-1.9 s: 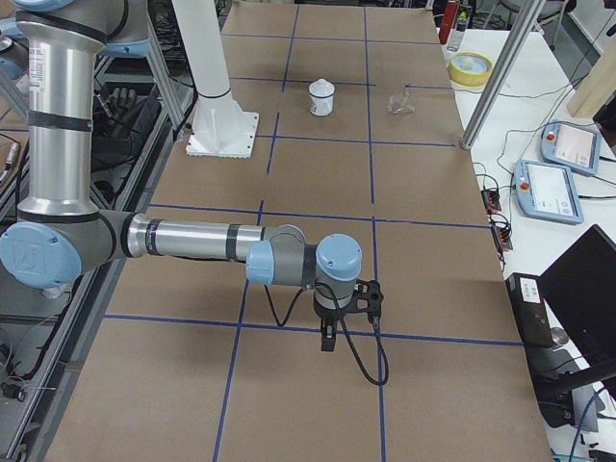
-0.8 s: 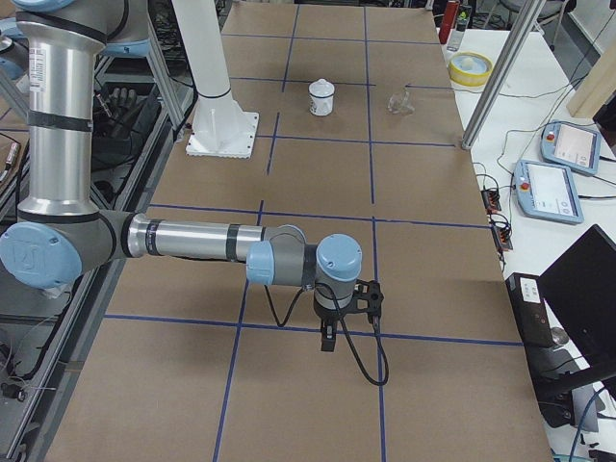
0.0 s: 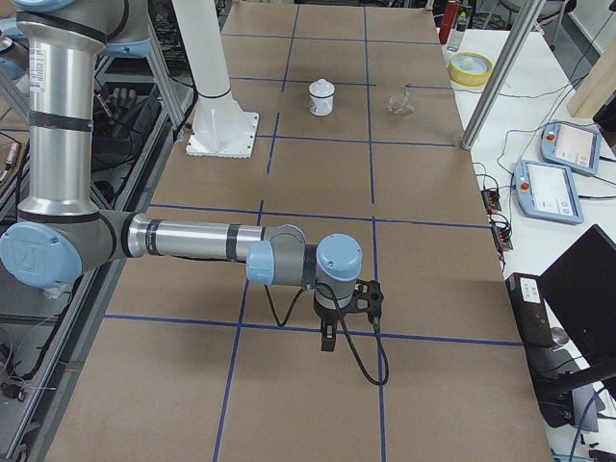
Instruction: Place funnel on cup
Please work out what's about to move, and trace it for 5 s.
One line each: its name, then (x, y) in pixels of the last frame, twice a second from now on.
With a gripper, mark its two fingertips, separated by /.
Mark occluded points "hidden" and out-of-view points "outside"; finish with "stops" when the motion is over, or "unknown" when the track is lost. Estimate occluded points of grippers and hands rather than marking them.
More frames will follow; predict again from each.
white cup lid: (321, 87) (321, 87) (321, 87) (321, 87) (321, 87) (321, 87) (323, 86) (323, 79) (324, 73) (322, 73) (318, 81)
robot's left gripper: (368, 1)/(364, 7) (351, 43)/(351, 49) (335, 67)/(338, 77) (326, 77)/(328, 88) (322, 80)/(324, 90) (322, 82)/(323, 89) (324, 81)/(325, 85) (327, 46)/(326, 50) (326, 49)/(325, 53) (323, 72)/(322, 75) (319, 78)/(318, 82)

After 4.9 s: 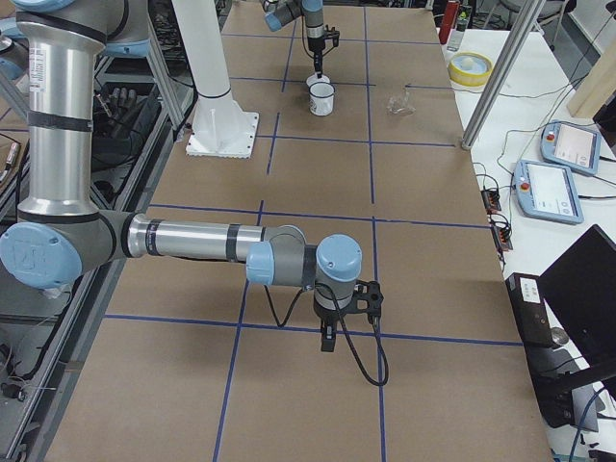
robot's left gripper: (319, 77)/(318, 81) (318, 79)/(318, 83) (318, 80)/(317, 84) (318, 80)/(318, 84) (321, 72)/(320, 82) (339, 59)/(345, 65) (364, 75)/(379, 72) (387, 94)/(404, 87) (392, 100)/(409, 92) (396, 102)/(409, 96) (402, 101)/(406, 98)

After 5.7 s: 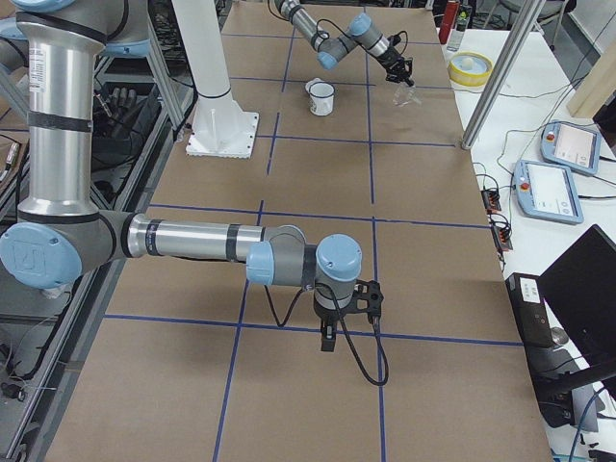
clear funnel: (406, 94) (381, 77) (357, 61) (342, 66) (328, 70) (324, 76) (323, 81) (322, 86) stops
robot's left gripper: (410, 88)/(411, 88) (401, 72)/(402, 72) (362, 54)/(362, 54) (331, 61)/(331, 61) (328, 74)/(328, 74) (329, 88)/(329, 88) (322, 93)/(322, 94) (320, 94)/(320, 96) (320, 89)/(321, 98) (336, 61)/(334, 71) (352, 29)/(346, 37)

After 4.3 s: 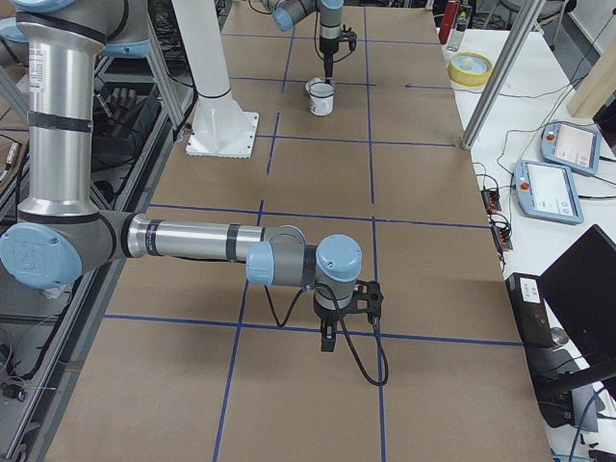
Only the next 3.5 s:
robot's left gripper: (326, 74)/(327, 86) (347, 42)/(342, 51) (354, 8)/(347, 16) (342, 1)/(338, 9) outside/(334, 6) stops

